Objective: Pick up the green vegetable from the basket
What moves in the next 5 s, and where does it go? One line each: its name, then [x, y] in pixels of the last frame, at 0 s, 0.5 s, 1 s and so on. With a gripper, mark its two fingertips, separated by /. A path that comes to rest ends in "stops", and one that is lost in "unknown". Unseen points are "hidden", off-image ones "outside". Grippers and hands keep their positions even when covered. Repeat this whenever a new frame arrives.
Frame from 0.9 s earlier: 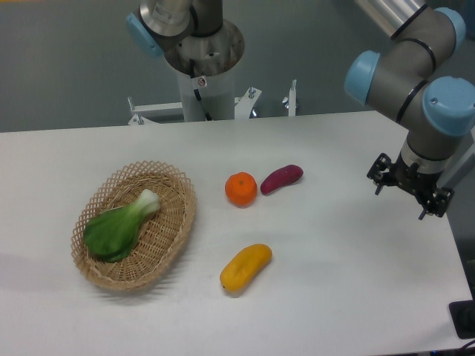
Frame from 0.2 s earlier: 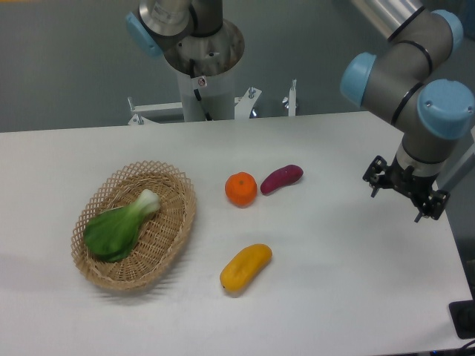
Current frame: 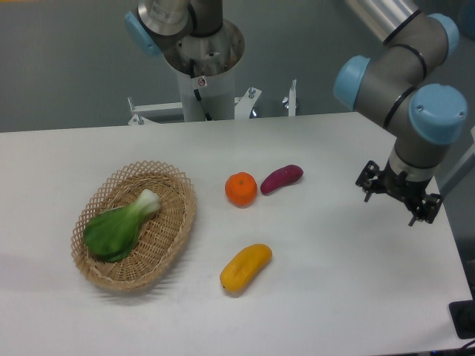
green bok choy: [119, 227] [119, 227] [119, 227] [119, 227] [119, 227] [119, 227] [118, 227] [117, 226] [117, 225] [140, 228] [204, 231]
gripper: [410, 221]/[370, 199] [380, 236]/[339, 215] [319, 249]/[281, 226] [254, 245]/[219, 220] [201, 238]/[172, 211] [155, 227]/[128, 199] [151, 220]/[124, 194] [146, 225]/[122, 207] [133, 217]/[130, 215] [153, 218]/[149, 216] [220, 222]/[215, 220]

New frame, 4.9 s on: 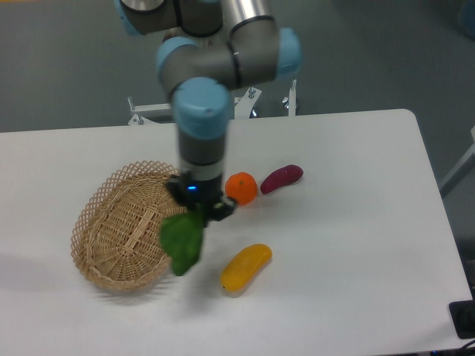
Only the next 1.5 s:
green bok choy: [187, 234] [265, 224] [343, 214] [390, 208]
gripper: [200, 222]/[196, 221] [288, 215]/[284, 213] [375, 197]/[370, 195] [411, 194]/[405, 191]

